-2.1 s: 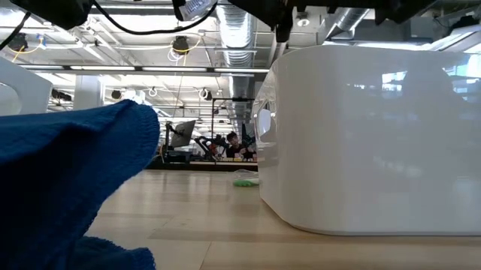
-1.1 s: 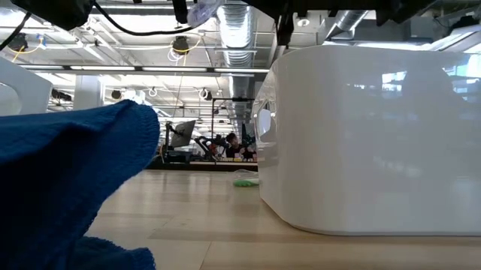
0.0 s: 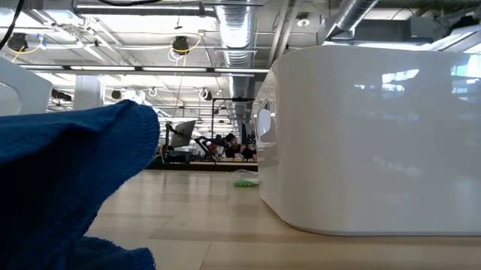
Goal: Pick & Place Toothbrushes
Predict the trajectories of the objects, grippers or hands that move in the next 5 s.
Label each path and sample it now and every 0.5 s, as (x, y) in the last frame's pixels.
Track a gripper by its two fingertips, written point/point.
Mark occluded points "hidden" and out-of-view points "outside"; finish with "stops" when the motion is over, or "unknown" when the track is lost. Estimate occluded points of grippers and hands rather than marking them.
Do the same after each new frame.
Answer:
robot's left gripper: outside outside outside outside outside outside outside outside outside outside (229, 18)/(232, 9)
robot's right gripper: outside outside (436, 39)/(433, 40) (402, 108)/(400, 108) (404, 163)/(396, 162) (401, 163)/(378, 162) (398, 127)/(364, 129) (313, 106)/(310, 105) (331, 133)/(331, 133) (318, 67)/(318, 67) outside

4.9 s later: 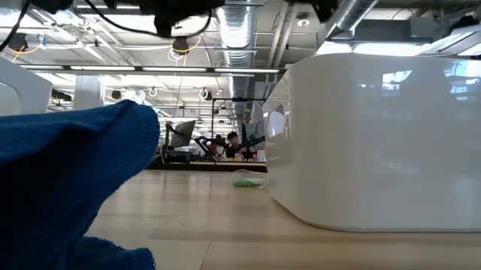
green toothbrush in clear wrapper: (250, 179) (250, 179) (250, 179) (250, 179) (250, 179) (250, 179) (250, 179) (250, 179) (249, 154) (237, 99) (209, 50)
robot's left gripper: outside (241, 94)/(242, 89) (248, 132)/(248, 129) (266, 150)/(267, 148) (261, 153)/(267, 152) (260, 154)/(268, 150) (255, 182)/(261, 186) (255, 184)/(258, 186) (257, 166)/(257, 166) (230, 110)/(230, 110) (194, 69)/(195, 69)
robot's right gripper: (287, 7)/(287, 7) outside outside outside outside outside outside outside outside outside outside

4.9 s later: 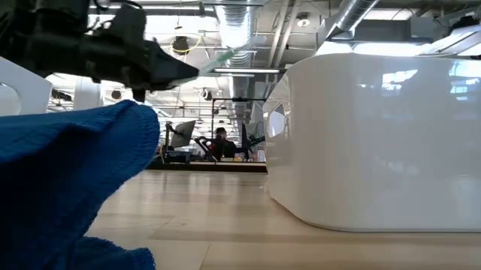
green toothbrush in clear wrapper: (213, 64) (200, 8) hidden hidden hidden hidden hidden hidden hidden (266, 18) (279, 41)
robot's left gripper: (198, 76)/(198, 75) outside outside outside outside outside outside outside outside (230, 30)/(233, 11) (224, 49)/(227, 29)
robot's right gripper: outside outside outside outside outside outside outside outside outside outside (274, 45)/(274, 45)

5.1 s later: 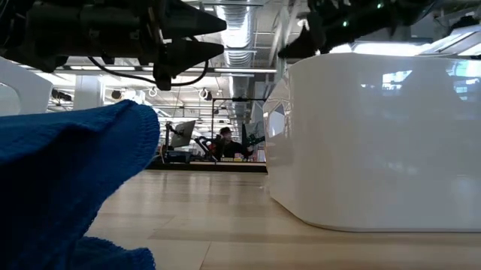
green toothbrush in clear wrapper: (283, 46) (296, 60) hidden hidden hidden hidden hidden hidden hidden hidden hidden
robot's left gripper: (223, 48)/(225, 27) (223, 52)/(225, 31) (222, 54)/(225, 33) (222, 55)/(225, 35) (222, 65)/(224, 45) stops
robot's right gripper: (278, 56)/(278, 56) (295, 84)/(295, 84) (303, 91)/(303, 91) (300, 117)/(300, 117) (312, 144)/(312, 144) (306, 145)/(306, 144) (306, 142)/(305, 140) (290, 110)/(289, 109) (262, 67)/(261, 65) (231, 26)/(230, 25) outside

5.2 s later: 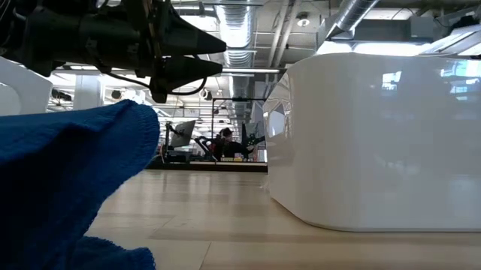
robot's left gripper: (222, 67)/(225, 48) (223, 69)/(226, 51) (223, 69)/(227, 51) (224, 71)/(228, 54) (238, 27)/(242, 7) outside outside (173, 46)/(176, 21) (43, 94)/(48, 88) outside outside
robot's right gripper: outside outside outside/(314, 8) outside outside outside outside outside outside outside outside

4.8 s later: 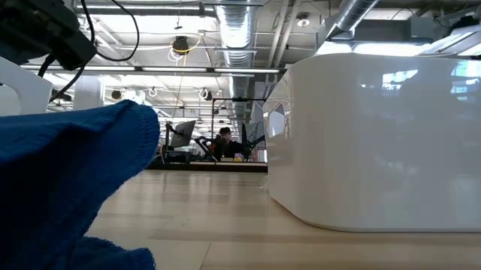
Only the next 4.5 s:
robot's left gripper: outside outside (6, 111)/(9, 110) outside outside outside outside outside outside (81, 183)/(81, 183)
robot's right gripper: outside outside outside outside/(286, 4) outside stops

